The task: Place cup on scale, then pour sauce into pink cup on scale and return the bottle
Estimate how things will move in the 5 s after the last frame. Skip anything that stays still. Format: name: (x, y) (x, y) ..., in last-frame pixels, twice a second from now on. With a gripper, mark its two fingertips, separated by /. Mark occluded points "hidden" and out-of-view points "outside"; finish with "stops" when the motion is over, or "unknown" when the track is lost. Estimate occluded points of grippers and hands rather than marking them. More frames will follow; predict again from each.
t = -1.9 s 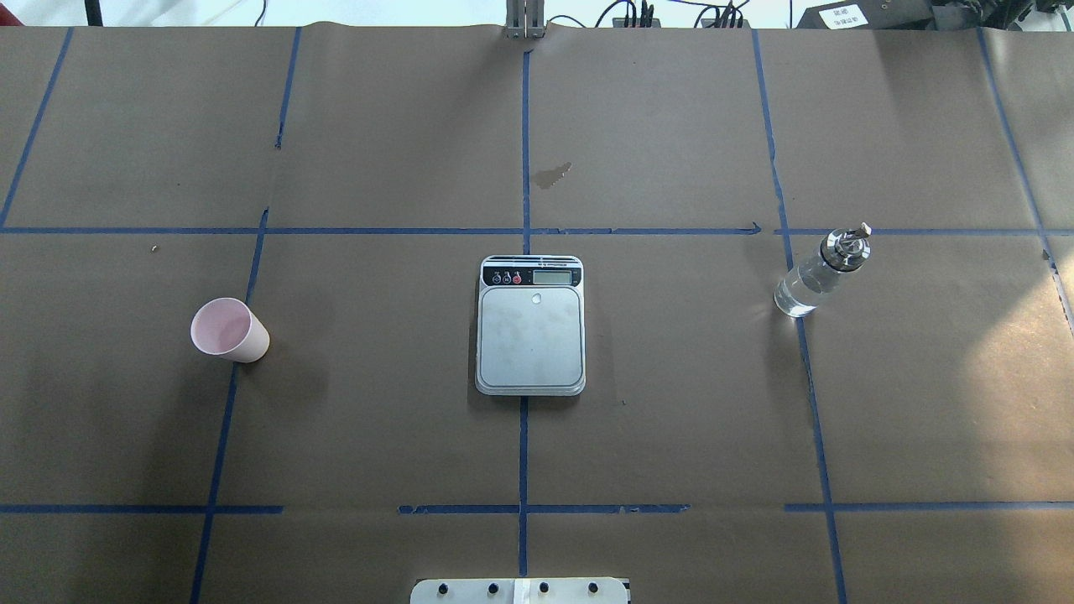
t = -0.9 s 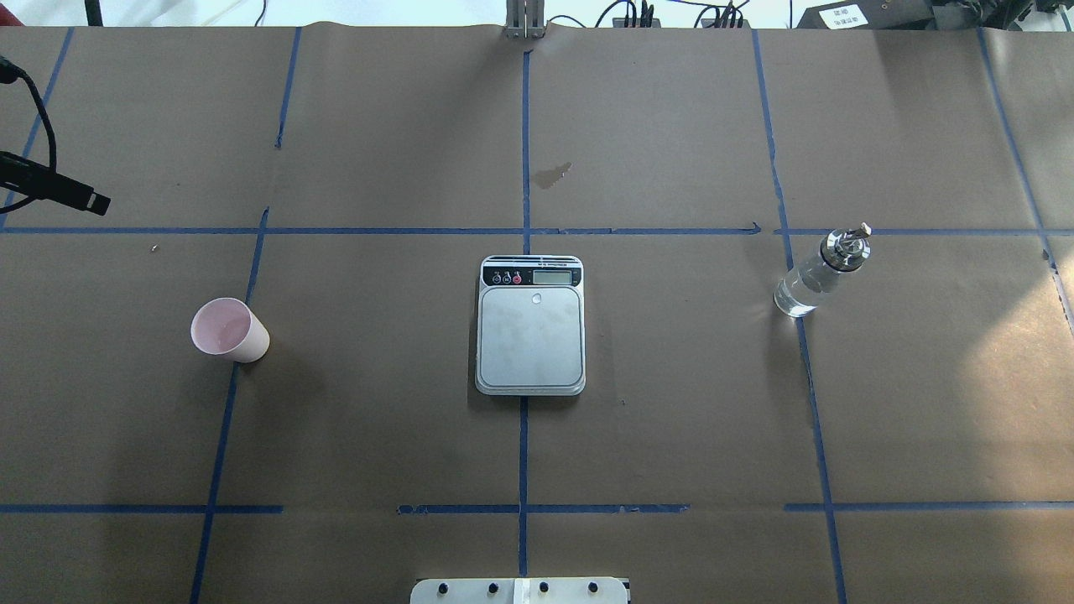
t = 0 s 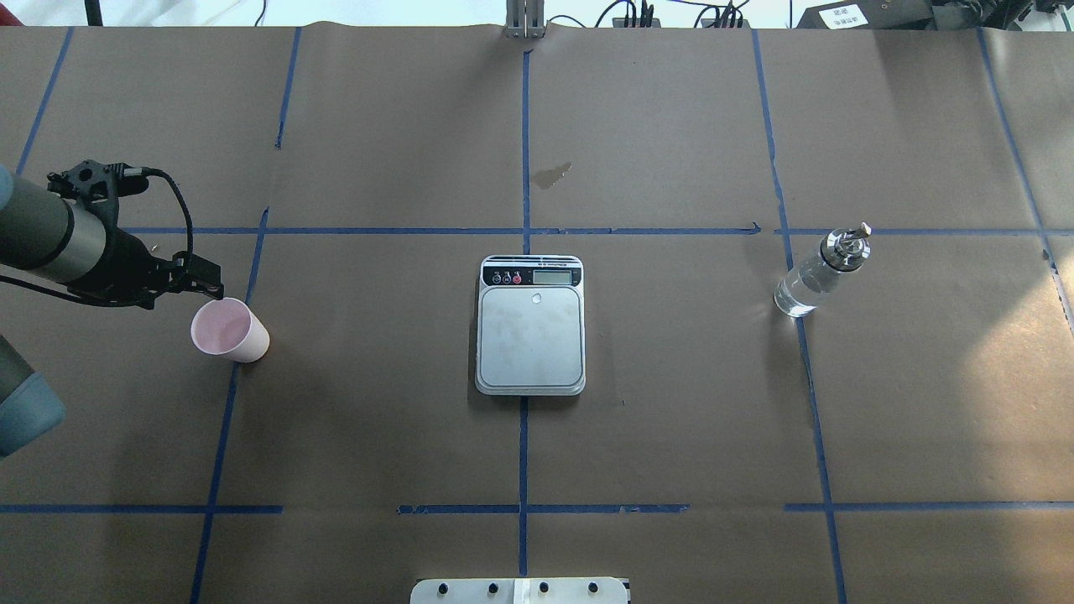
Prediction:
pink cup: (230, 331) (231, 325) (232, 320) (232, 304) (324, 228) (503, 275) (529, 296) (530, 313) stops
robot's left gripper: (156, 302)/(219, 294) (170, 331)/(233, 324) (192, 340)/(228, 336) (206, 313)/(208, 312) (299, 246)/(301, 245) (487, 288)/(489, 287) (515, 319)/(517, 318) (504, 328)/(506, 327) (482, 337)/(526, 314) (407, 278)/(480, 250) (228, 152)/(311, 150)
robot's right gripper: outside outside outside outside outside outside outside outside outside (1027, 216)/outside (883, 276)/(961, 294)

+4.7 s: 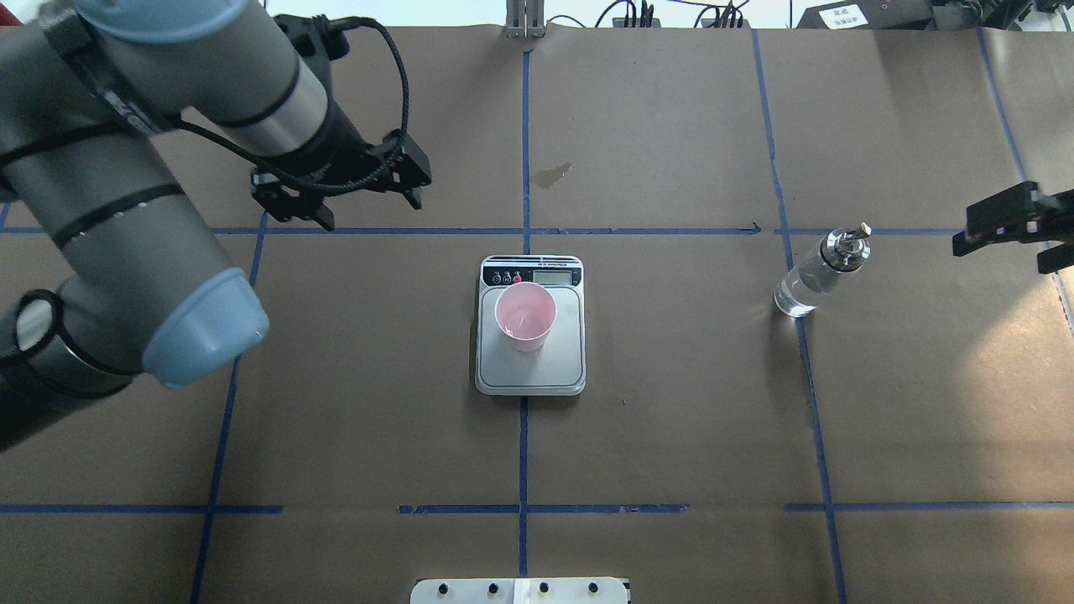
clear bottle with metal spout: (821, 275) (821, 275) (821, 275) (821, 275) (821, 275) (821, 275) (818, 273) (811, 251) (789, 214) (729, 185) (696, 184)
robot's left gripper: (339, 223)/(417, 204) (113, 101)/(197, 118) outside outside outside outside outside outside outside outside outside
robot's right gripper: (961, 247)/(1038, 263) (833, 291)/(910, 307) (789, 298)/(863, 304) (789, 285)/(858, 288) (783, 283)/(850, 284) (774, 275)/(841, 274) (782, 263)/(849, 263) (786, 239)/(835, 239) (758, 198)/(810, 191) (690, 174)/(742, 154) (661, 181)/(708, 149)

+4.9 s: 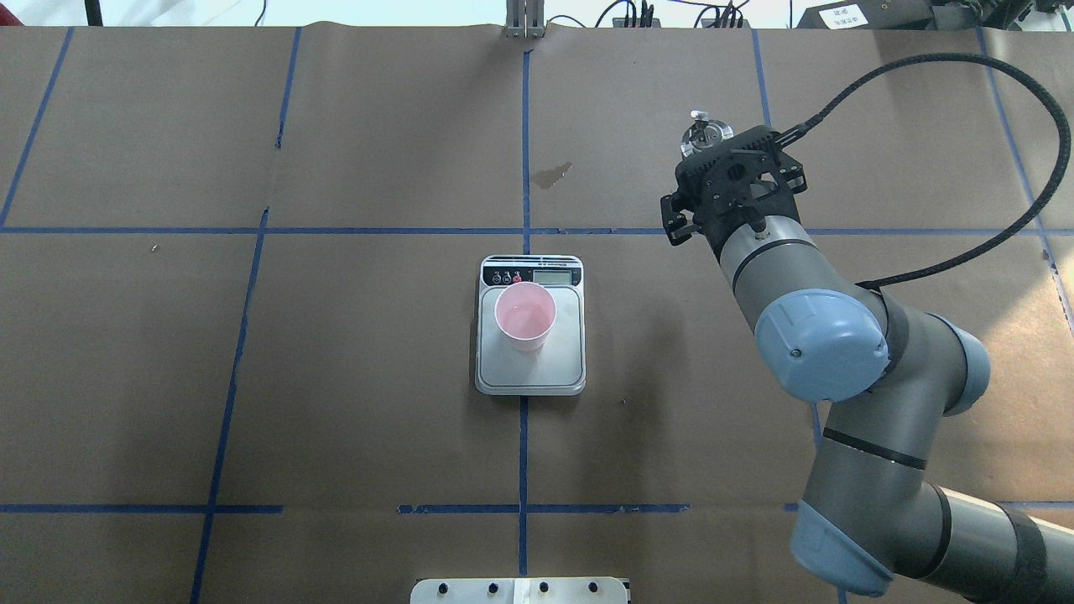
clear bottle with metal spout: (705, 173) (675, 211) (660, 238) (663, 240) (668, 232) (668, 222) (667, 219) (663, 233) (651, 252) (641, 263) (706, 256)
robot's right gripper: (667, 177)/(716, 148) (649, 209)/(690, 175) (639, 234)/(671, 200) (646, 238)/(661, 205) (656, 230)/(656, 199) (659, 223)/(652, 196) (656, 215)/(645, 188) (646, 232)/(650, 201) (630, 251)/(654, 219) (619, 259)/(661, 232) (678, 240)/(727, 220)

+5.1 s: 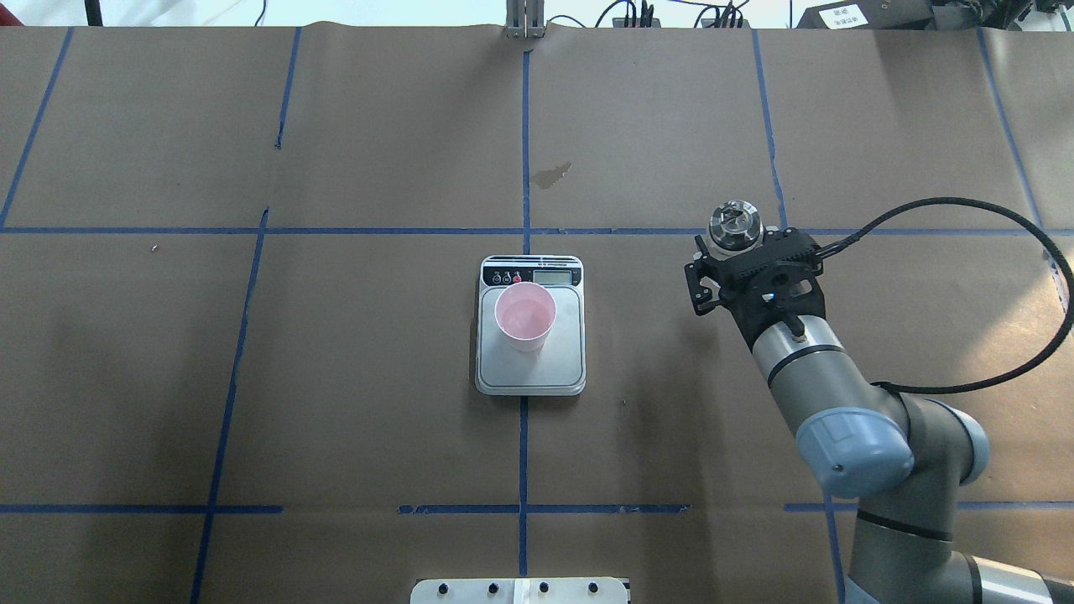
clear bottle with metal spout: (728, 253) (787, 266) (811, 276) (819, 279) stops
robot's right gripper: (701, 237)/(750, 220) (766, 257)/(812, 246) (783, 268)/(826, 259) (789, 269)/(832, 260) (791, 269)/(834, 260) (791, 270)/(835, 261) (792, 273)/(843, 263) (789, 283)/(850, 269) (795, 301)/(854, 287) (823, 329)/(881, 314) (863, 373)/(919, 355)

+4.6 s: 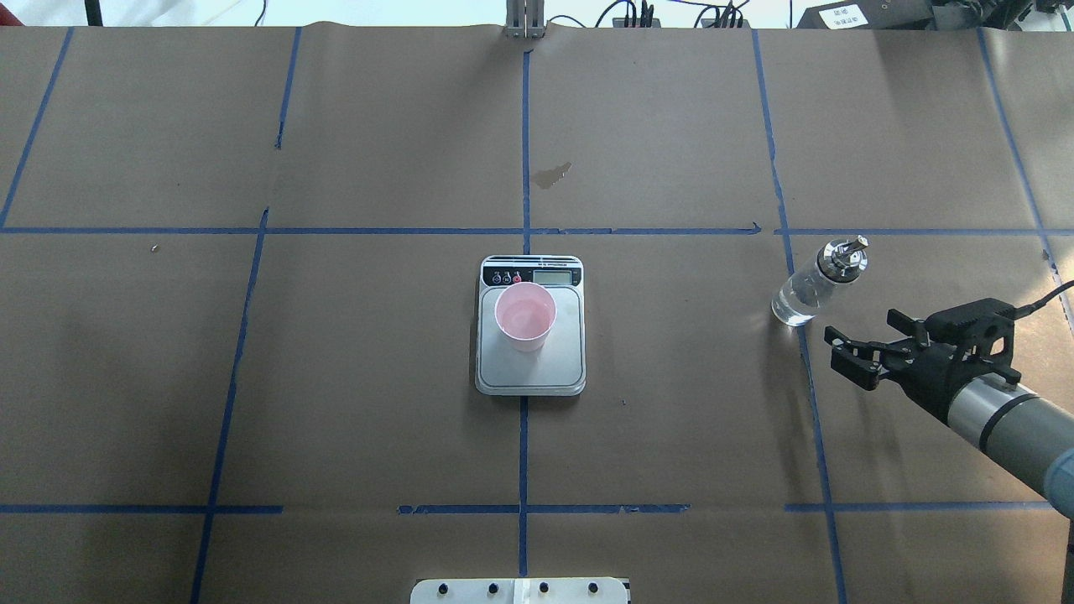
robot's right gripper: (830, 335)/(888, 320) (866, 380)/(922, 362) (892, 389)/(951, 372) (964, 354)/(1024, 348) (1064, 264)/outside outside outside outside outside outside outside

